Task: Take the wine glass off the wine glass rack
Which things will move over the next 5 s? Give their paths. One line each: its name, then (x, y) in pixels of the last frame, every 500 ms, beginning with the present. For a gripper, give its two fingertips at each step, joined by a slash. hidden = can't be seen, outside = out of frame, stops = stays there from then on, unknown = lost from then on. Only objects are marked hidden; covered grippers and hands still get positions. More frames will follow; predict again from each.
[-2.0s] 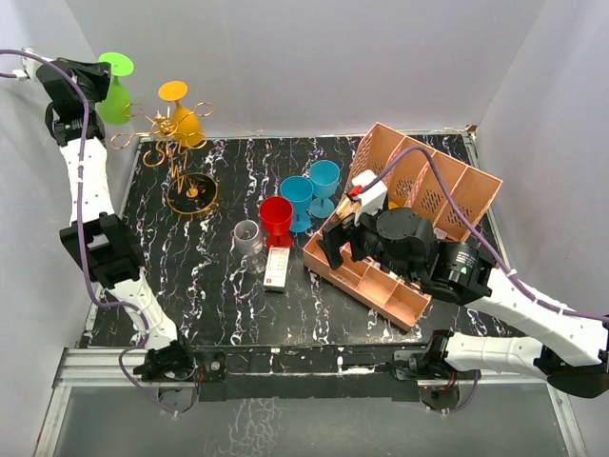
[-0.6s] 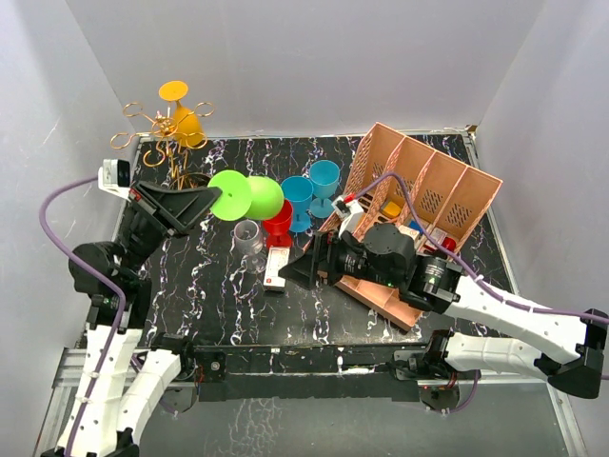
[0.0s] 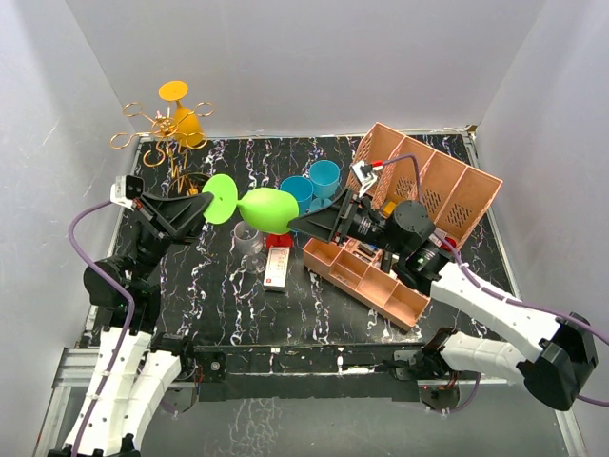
green wine glass: (256, 207) (264, 212) (286, 211) (326, 215) (312, 240) (269, 279) (252, 292) stops
robot's left gripper: (213, 191)/(212, 191) (212, 194)/(211, 194) (231, 206)/(209, 196) (225, 212)/(226, 196) (188, 209)/(207, 192) (153, 211)/(178, 193) (129, 217)/(158, 199) (123, 220)/(154, 202) (121, 219)/(153, 202) (142, 210)/(173, 191) (162, 156)/(197, 138)
robot's right gripper: (288, 221)/(293, 220) (293, 224)/(290, 222) (311, 224)/(310, 223) (338, 225)/(339, 225) (326, 245)/(328, 244) (282, 284)/(283, 282) (250, 309)/(252, 306) (251, 310)/(257, 299) (230, 299)/(252, 267) (290, 265)/(323, 243) (305, 248)/(339, 229)

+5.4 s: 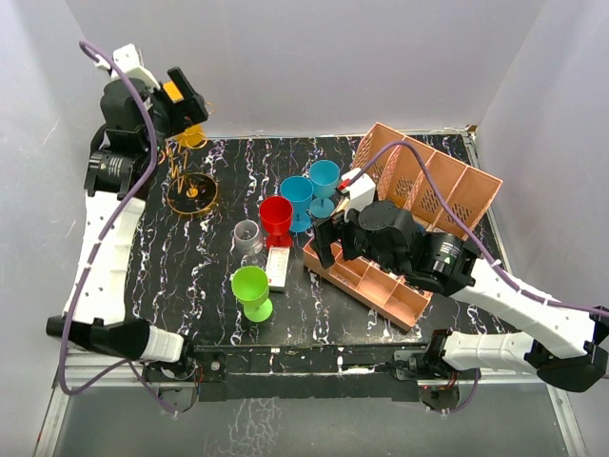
yellow wine glass: (183, 116) (183, 116) (183, 116) (183, 116) (183, 116) (183, 116) (174, 112) (171, 111) (170, 108) (168, 109) (167, 112)
robot's left gripper: (162, 113)/(200, 98) (132, 96)/(158, 76) (146, 96)/(162, 82) (156, 95)/(166, 84) (161, 95)/(168, 87) (163, 97)/(169, 91) (164, 87)/(165, 86) (167, 84)/(167, 83) (168, 84)/(169, 83) (163, 84)/(164, 83) (165, 88)/(166, 87)
robot's right gripper: (311, 241)/(346, 221) (316, 234)/(350, 214) (317, 231)/(351, 211) (318, 228)/(352, 209) stops

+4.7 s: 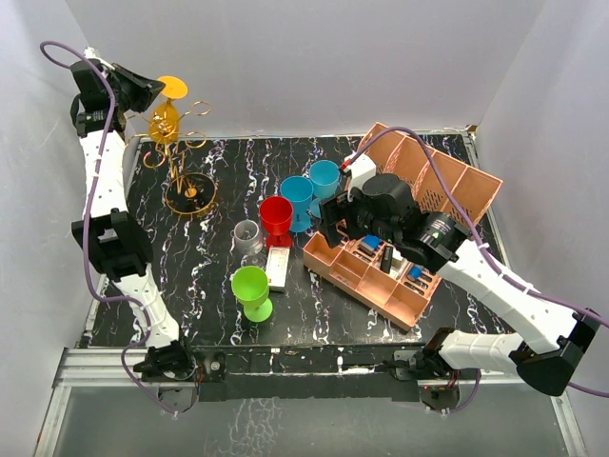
yellow wine glass: (167, 110) (167, 113) (171, 112) (173, 117) (183, 117) (185, 121) (190, 119) (196, 116) (201, 117) (200, 121) (197, 122)
gold wire glass rack: (173, 156) (173, 156) (175, 158) (177, 160) (182, 161) (185, 162) (187, 163) (188, 163) stops
robot's left gripper: (163, 85)/(164, 84) (166, 89)/(166, 89) (170, 89)/(170, 88) (173, 94)/(173, 93) (183, 94)/(184, 93) (188, 101)/(188, 100) (193, 94)/(194, 94) (194, 92)/(195, 92) (208, 91)/(209, 90) (207, 102)/(207, 101) (205, 106)/(206, 106)

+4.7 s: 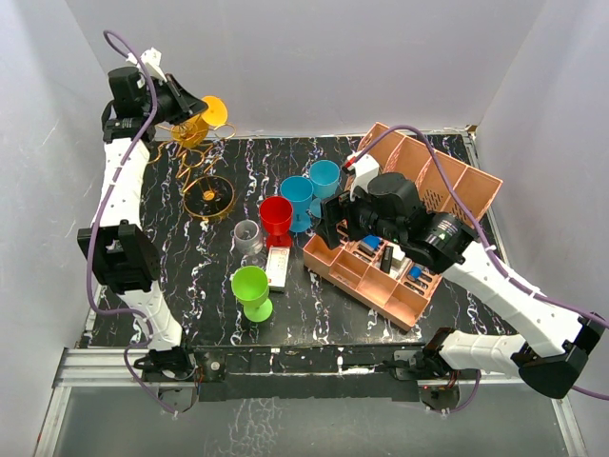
yellow wine glass: (198, 123) (197, 122) (204, 124) (227, 123) (250, 123) (271, 127) (274, 165) (278, 187) (285, 193) (288, 197) (309, 218)
robot's left gripper: (206, 106)/(207, 105) (209, 107)/(210, 106) (219, 108)/(220, 107) (238, 98)/(239, 97) (265, 88)/(266, 87) (247, 108)/(246, 108) (236, 149)/(235, 148) (227, 169)/(226, 168) (228, 176)/(227, 176) (232, 177)/(230, 177) (247, 196)/(239, 183)
robot's right gripper: (316, 228)/(348, 211) (314, 230)/(346, 213) (313, 230)/(345, 213) (314, 230)/(346, 213) (315, 229)/(347, 213) (306, 237)/(334, 226) (309, 201)/(316, 201) (325, 187)/(311, 183) (338, 196)/(326, 195) (327, 198)/(324, 198) (339, 220)/(338, 219)

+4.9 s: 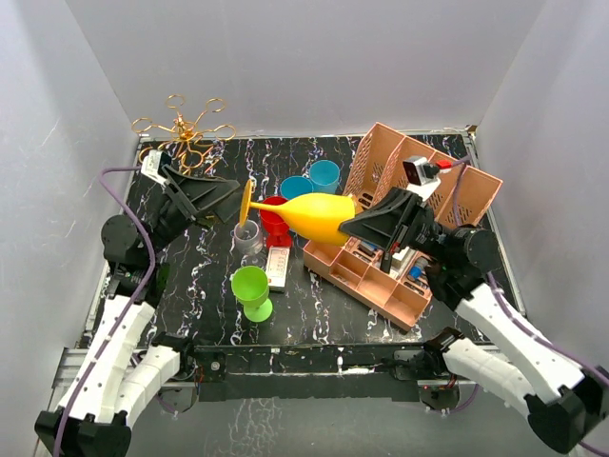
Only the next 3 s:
yellow wine glass: (306, 215) (324, 235) (318, 279) (318, 302) stops
robot's left gripper: (251, 194)/(238, 181) (201, 196)/(216, 180) (183, 205)/(204, 188) (183, 207)/(204, 190) (178, 210)/(201, 193) (177, 211)/(200, 194) (139, 199)/(171, 183)
robot's right gripper: (340, 221)/(339, 220) (342, 242)/(344, 241) (324, 280)/(325, 279) (321, 312)/(322, 310) (306, 314)/(320, 296) (307, 255)/(340, 233) (390, 167)/(436, 163)

